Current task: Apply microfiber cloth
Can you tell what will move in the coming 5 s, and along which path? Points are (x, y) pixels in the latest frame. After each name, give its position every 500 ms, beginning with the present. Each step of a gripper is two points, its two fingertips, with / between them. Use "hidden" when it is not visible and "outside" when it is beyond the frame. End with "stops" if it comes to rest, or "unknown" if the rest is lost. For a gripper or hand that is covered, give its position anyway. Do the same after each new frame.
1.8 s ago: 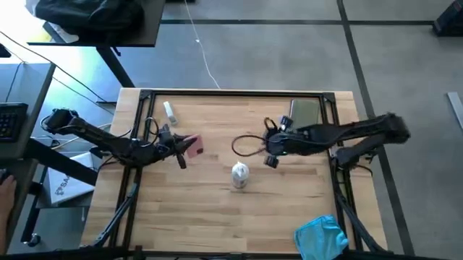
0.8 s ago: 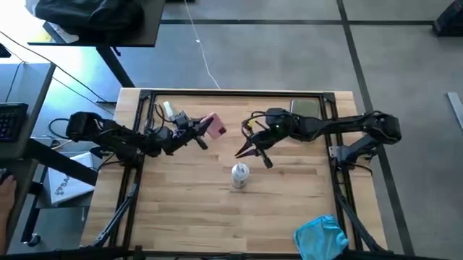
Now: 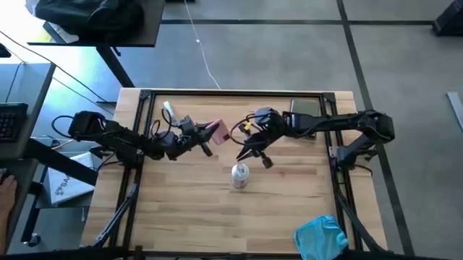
pink smartphone: (218, 132) (219, 133) (219, 134) (219, 134) (222, 131) (225, 133) (226, 134) (226, 132) (219, 127) (214, 124) (219, 129)
left gripper: (219, 125)/(214, 122) (220, 125)/(215, 123) (220, 126)/(216, 123) (221, 126)/(216, 123) (223, 121)/(218, 119) (225, 124)/(220, 122) (225, 125)/(220, 123) (224, 124)/(219, 122) (224, 125)/(219, 122) (224, 129)/(220, 125) (227, 138)/(224, 134)

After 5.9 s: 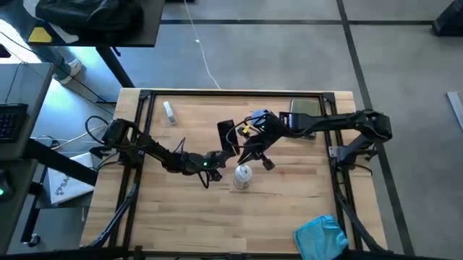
pink smartphone: (228, 138) (229, 139) (230, 140) (231, 141) (225, 143) (212, 148) (216, 169) (211, 184) stops
small bottle with white cap: (243, 177) (243, 177) (243, 177) (243, 177) (243, 178) (243, 178) (244, 178) (244, 178) (237, 165) (235, 145) (235, 141)
left gripper: (234, 153)/(230, 150) (234, 154)/(231, 151) (235, 154)/(231, 151) (236, 156)/(232, 153) (231, 157)/(227, 154) (222, 158)/(216, 156) (223, 176)/(220, 172) (212, 183)/(210, 179) (210, 180)/(207, 176) (210, 177)/(207, 173) (215, 178)/(213, 173)
right gripper: (239, 165)/(237, 162) (239, 165)/(237, 162) (239, 165)/(237, 162) (239, 165)/(237, 162) (240, 162)/(238, 160) (244, 164)/(242, 162) (256, 190)/(256, 184) (249, 193)/(251, 183) (237, 177)/(240, 166) (234, 157)/(239, 147) (263, 186)/(263, 174)

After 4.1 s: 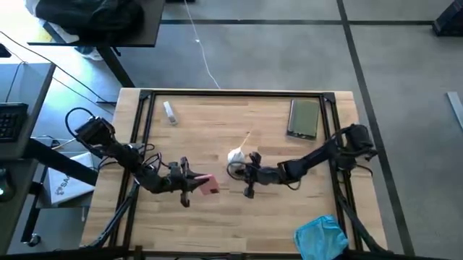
pink smartphone: (208, 184) (208, 183) (212, 185) (216, 183) (218, 178) (218, 178) stops
small bottle with white cap: (236, 161) (235, 141) stops
blue microfiber cloth: (320, 238) (320, 238) (320, 238) (320, 239) (317, 236) (307, 227) (298, 219) (256, 196) (223, 186) (219, 187) (220, 177)
left gripper: (210, 179)/(207, 175) (211, 177)/(208, 173) (216, 178)/(214, 174) (221, 175)/(218, 171) (222, 170)/(219, 166) (223, 169)/(220, 165) (224, 168)/(221, 164) (225, 165)/(221, 162) stops
right gripper: (234, 173)/(238, 162) (234, 153)/(239, 143) (270, 194)/(269, 182) (298, 228)/(293, 216) (304, 238)/(299, 228) (297, 228)/(292, 221) (289, 217)/(286, 213) (255, 196)/(254, 192) (226, 185)/(226, 181) (220, 186)/(221, 182) (222, 180)/(223, 176)

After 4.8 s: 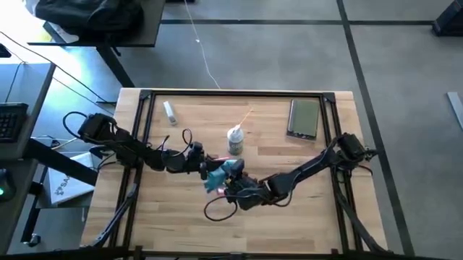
pink smartphone: (221, 176) (220, 174) (218, 173) (217, 172) (218, 170) (218, 170) (218, 169) (217, 173) (214, 172) (210, 171) (209, 168)
blue microfiber cloth: (221, 176) (219, 177) (218, 178) (216, 179) (211, 179) (208, 185) (212, 177) (209, 181) (211, 179) (213, 176) (208, 188)
left gripper: (226, 162)/(222, 160) (224, 162)/(221, 159) (222, 162)/(219, 159) (221, 161)/(218, 158) (222, 160)/(219, 157) (223, 159)/(220, 156) (222, 158)/(219, 155) (221, 162)/(218, 159) (217, 162)/(214, 158) (213, 161)/(210, 157) (211, 157)/(207, 154)
right gripper: (222, 180)/(224, 176) (221, 180)/(223, 176) (220, 179)/(222, 176) (218, 179)/(220, 176) (213, 181)/(213, 178) (209, 185)/(208, 181) (213, 180)/(214, 177) (211, 182)/(211, 178) (213, 179)/(213, 175) (214, 175)/(215, 172) (209, 184)/(209, 181)

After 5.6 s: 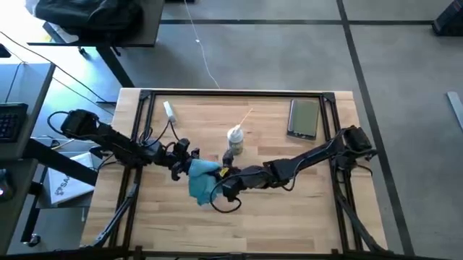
pink smartphone: (207, 173) (208, 168) (209, 163) (210, 159) (210, 155) (210, 157) (211, 155) (211, 156) (210, 154) (210, 151) (211, 146)
blue microfiber cloth: (205, 181) (205, 184) (206, 177) (205, 172) (203, 173) (201, 173) (205, 172) (208, 175) (208, 172) (211, 176) (209, 178)
left gripper: (208, 165)/(205, 161) (210, 157)/(207, 154) (213, 151)/(210, 148) (214, 147)/(210, 145) (214, 142)/(210, 140) (215, 146)/(211, 143) (214, 143)/(209, 140) (212, 143)/(208, 141) (211, 142)/(206, 139) (209, 137)/(204, 134) (208, 131)/(204, 129)

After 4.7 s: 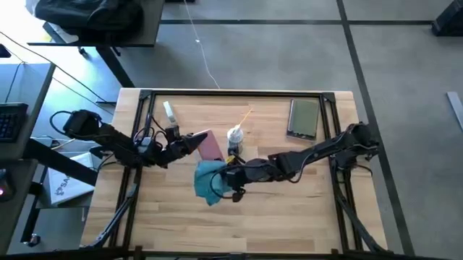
pink smartphone: (210, 149) (211, 144) (210, 148) (210, 149) (210, 151) (207, 149) (204, 160) (205, 172) (213, 174) (216, 182) (219, 190)
blue microfiber cloth: (212, 181) (208, 176) (221, 181) (220, 173) (212, 164) (212, 176) (228, 184) (238, 181) (230, 181) (227, 186) (224, 190)
left gripper: (208, 134)/(203, 131) (209, 129)/(205, 127) (206, 132)/(202, 129) (208, 135)/(204, 132) (209, 137)/(205, 134) (204, 133)/(199, 131) (204, 153)/(202, 150) (212, 179)/(211, 175) (220, 187)/(218, 184) (223, 195)/(221, 191) (226, 203)/(224, 199)
right gripper: (213, 176)/(213, 173) (209, 171)/(209, 168) (224, 174)/(224, 171) (221, 168)/(222, 164) (213, 161)/(214, 157) (214, 171)/(215, 167) (231, 178)/(233, 175) (239, 178)/(241, 175) (227, 180)/(229, 177) (224, 185)/(225, 182) (221, 190)/(222, 187)

